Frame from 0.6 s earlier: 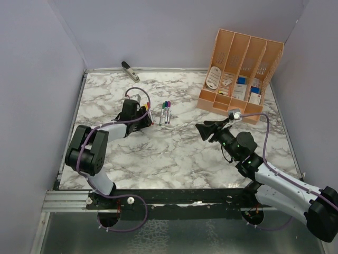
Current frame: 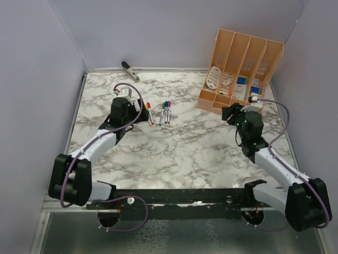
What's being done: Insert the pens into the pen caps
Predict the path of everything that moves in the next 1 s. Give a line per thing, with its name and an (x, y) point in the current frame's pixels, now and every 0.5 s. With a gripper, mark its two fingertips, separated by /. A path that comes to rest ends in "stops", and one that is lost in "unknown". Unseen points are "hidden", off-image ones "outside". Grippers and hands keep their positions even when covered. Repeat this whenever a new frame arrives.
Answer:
robot's left gripper: (131, 114)/(147, 112) (102, 121)/(118, 113) (100, 126)/(115, 118)
robot's right gripper: (222, 108)/(230, 109) (252, 110)/(259, 115) (251, 110)/(258, 115)

